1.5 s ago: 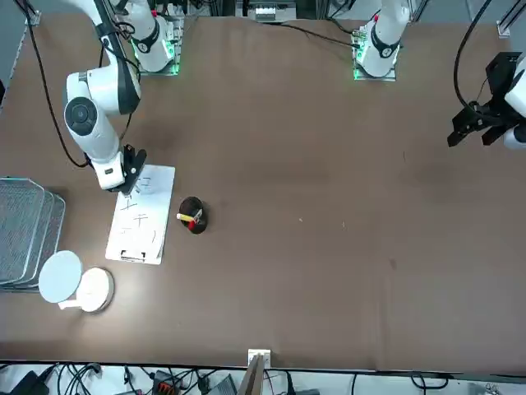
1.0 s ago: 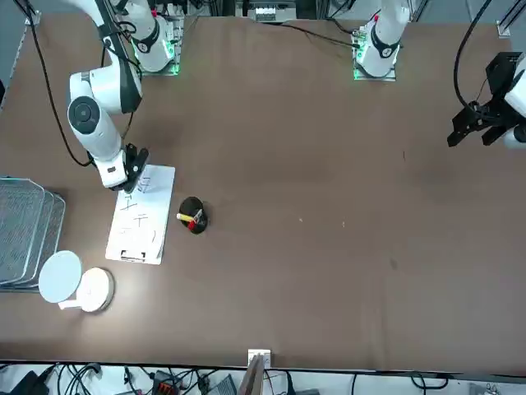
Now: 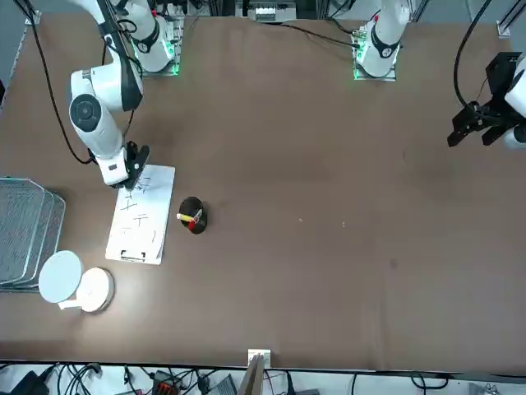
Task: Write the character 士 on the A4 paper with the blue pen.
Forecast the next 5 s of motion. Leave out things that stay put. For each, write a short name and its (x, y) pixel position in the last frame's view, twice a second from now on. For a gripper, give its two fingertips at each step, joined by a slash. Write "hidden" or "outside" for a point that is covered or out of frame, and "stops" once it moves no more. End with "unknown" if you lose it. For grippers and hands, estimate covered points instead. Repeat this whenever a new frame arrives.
blue pen: (131, 180) (133, 177) (135, 173) (136, 170) (136, 169) (133, 172) (131, 178) (135, 185) (141, 192) (154, 196) (169, 199)
left gripper: (129, 181)/(134, 177) (131, 177)/(136, 173) (133, 174)/(138, 170) (135, 171)/(140, 167) (135, 170)/(140, 166) (130, 172)/(136, 168) (127, 178)/(134, 173) (131, 185)/(138, 180) (136, 192)/(145, 187) (149, 195)/(157, 191) (164, 197)/(172, 194)

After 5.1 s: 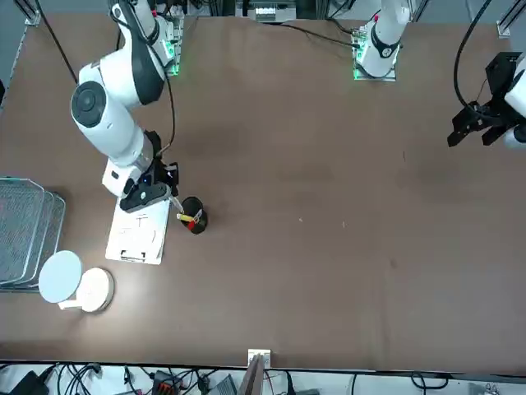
blue pen: (173, 199) (178, 197) (183, 195) (184, 200) (186, 205) (188, 208) stops
left gripper: (168, 197)/(176, 194) (174, 196)/(181, 192) (180, 194)/(187, 190) (181, 199)/(188, 195) (182, 204)/(189, 200) (185, 207)/(192, 203) (183, 210)/(197, 202) (179, 207)/(194, 197) (161, 199)/(175, 192) (131, 187)/(143, 188) (92, 171)/(110, 174)

